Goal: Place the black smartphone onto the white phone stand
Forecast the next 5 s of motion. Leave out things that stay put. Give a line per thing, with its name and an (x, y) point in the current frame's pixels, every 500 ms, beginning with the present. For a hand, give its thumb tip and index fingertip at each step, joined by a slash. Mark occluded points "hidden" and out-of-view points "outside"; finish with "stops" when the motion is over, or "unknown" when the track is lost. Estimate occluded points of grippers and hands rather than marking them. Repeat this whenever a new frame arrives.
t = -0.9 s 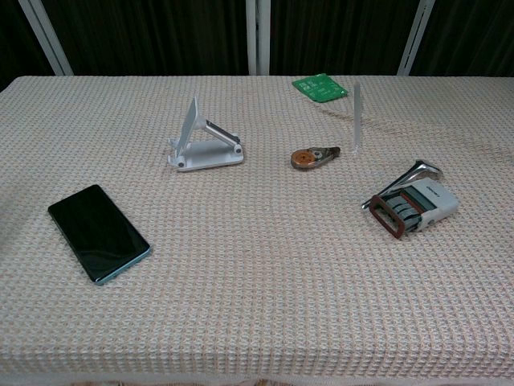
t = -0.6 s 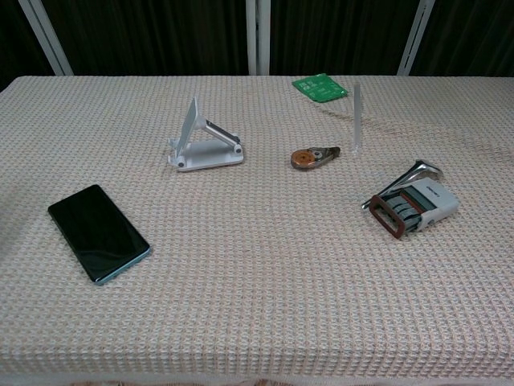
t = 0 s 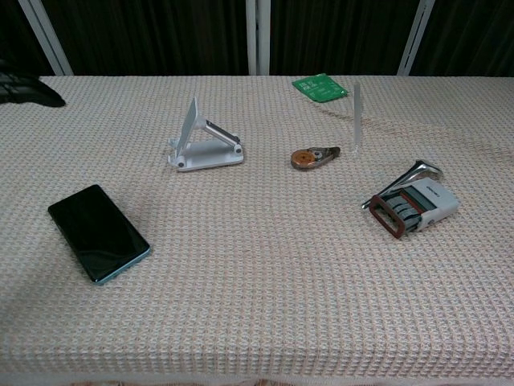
black smartphone: (99, 233) (99, 233) (99, 233) (98, 233) (99, 233) (99, 233) (100, 229) (102, 222) (93, 151) (66, 72) (123, 69)
five-fingered robot hand: (0, 165)/(63, 104) (29, 264)/(143, 207) (76, 269)/(173, 206) (84, 272)/(173, 218) (78, 271)/(156, 226) (77, 270)/(146, 231) (83, 262)/(146, 224) (90, 253)/(146, 210) (88, 172)/(123, 125) (68, 71)/(64, 34) (131, 57)/(125, 29)

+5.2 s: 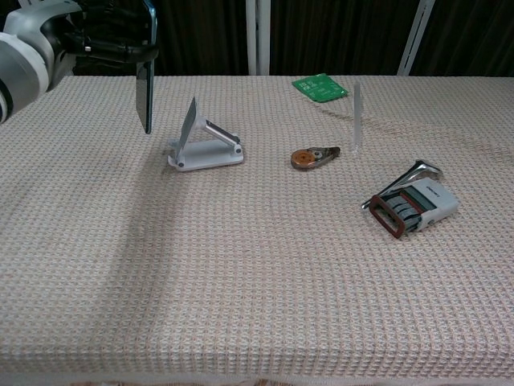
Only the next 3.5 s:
black smartphone: (146, 68) (166, 82) (174, 91) (174, 100) (175, 104) (179, 107) (186, 109) (192, 109)
five-fingered robot hand: (157, 51)/(149, 27) (176, 68)/(166, 44) (184, 77)/(172, 56) (184, 88)/(174, 67) (186, 92)/(175, 71) (190, 96)/(181, 74) (195, 99)/(186, 78) (194, 101)/(181, 76)

